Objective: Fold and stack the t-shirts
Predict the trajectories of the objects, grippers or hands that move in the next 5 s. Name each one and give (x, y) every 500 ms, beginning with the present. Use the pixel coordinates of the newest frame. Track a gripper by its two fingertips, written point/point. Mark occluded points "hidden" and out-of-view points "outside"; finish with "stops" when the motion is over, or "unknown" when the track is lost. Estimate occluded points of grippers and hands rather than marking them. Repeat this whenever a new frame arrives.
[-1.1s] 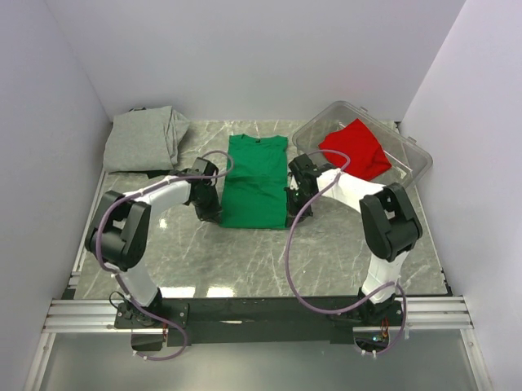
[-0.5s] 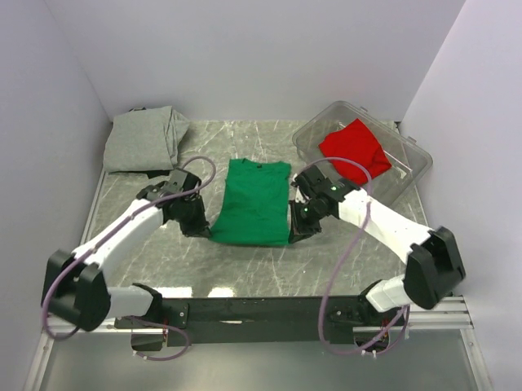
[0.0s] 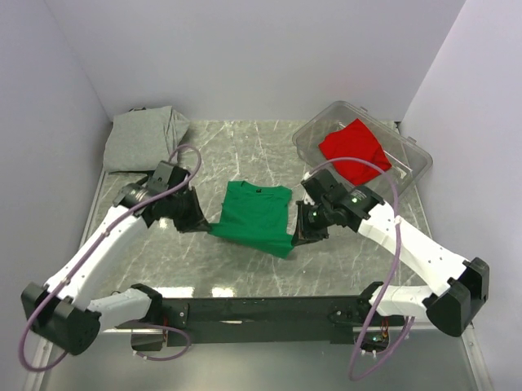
green t-shirt: (254, 218) (254, 216) (255, 213) (255, 211) (255, 209) (255, 209) (255, 209) (255, 209) (257, 210) (258, 211) (240, 200)
robot's left gripper: (210, 228)/(210, 228) (218, 200)/(218, 200) (225, 184)/(225, 184) (224, 184)/(230, 180) (215, 188)/(229, 180) (217, 204)/(230, 197) (219, 209)/(233, 204) (220, 207)/(232, 202) (229, 199)/(240, 194) (248, 203)/(251, 202) (228, 199)/(230, 199)
robot's right gripper: (293, 243)/(293, 243) (295, 212)/(295, 212) (293, 195)/(293, 195) (288, 191)/(299, 192) (284, 187)/(299, 189) (252, 221)/(267, 222) (255, 226)/(270, 228) (255, 226)/(270, 228) (254, 226)/(269, 228) (254, 227)/(269, 228) (259, 223)/(276, 224)

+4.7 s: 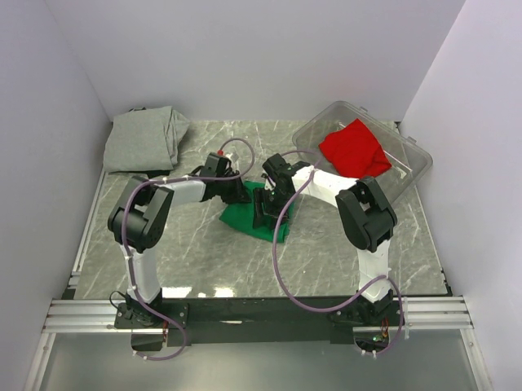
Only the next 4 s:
green t-shirt: (259, 211) (227, 193) (197, 175) (182, 149) (162, 132) (148, 133) (143, 136) stops
robot's left gripper: (247, 202)/(249, 201) (212, 192)/(214, 192) (185, 156)/(187, 157) (174, 125)/(176, 125) (151, 112)/(153, 112) (134, 122)/(136, 121) (105, 124)/(130, 117) (113, 134)/(140, 125) (152, 181)/(181, 175)
robot's right gripper: (254, 227)/(269, 228) (266, 216)/(282, 218) (275, 215)/(292, 216) (278, 218)/(295, 219) (279, 225)/(295, 226) (274, 227)/(291, 228) (269, 224)/(286, 224) (269, 203)/(286, 203) (275, 195)/(293, 196)

